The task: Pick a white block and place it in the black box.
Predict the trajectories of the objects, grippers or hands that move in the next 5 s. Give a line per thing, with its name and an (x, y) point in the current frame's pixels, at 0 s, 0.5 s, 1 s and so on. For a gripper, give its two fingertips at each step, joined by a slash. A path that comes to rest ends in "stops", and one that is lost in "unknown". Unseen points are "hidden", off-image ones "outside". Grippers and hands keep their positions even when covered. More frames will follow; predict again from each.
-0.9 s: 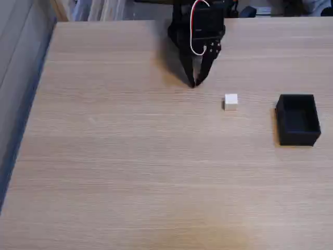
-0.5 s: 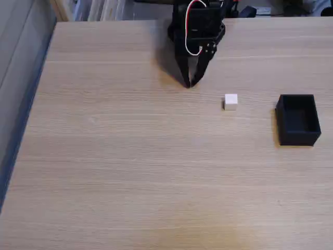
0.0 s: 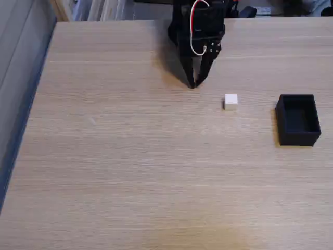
white block: (231, 102) (231, 102) (231, 102) (231, 102) (231, 102) (231, 102) (231, 102) (231, 102) (230, 102) (227, 99) (271, 85)
gripper: (195, 85)/(195, 85) (195, 85)/(195, 85) (196, 85)/(196, 85) (196, 84)/(197, 84) (215, 75)/(225, 74) (219, 81)/(247, 78) (220, 95)/(246, 91) (219, 101)/(243, 98) (218, 108)/(240, 106) (219, 106)/(228, 105) (265, 90)/(274, 87)

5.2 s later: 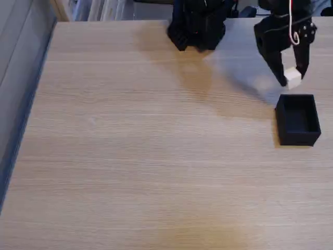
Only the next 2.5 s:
white block: (292, 78) (303, 88) (302, 108) (300, 118) stops
gripper: (284, 87)/(293, 83) (297, 94)/(306, 91) (301, 96)/(319, 90) (257, 93)/(257, 93) (206, 94)/(206, 94) (196, 85)/(196, 85)

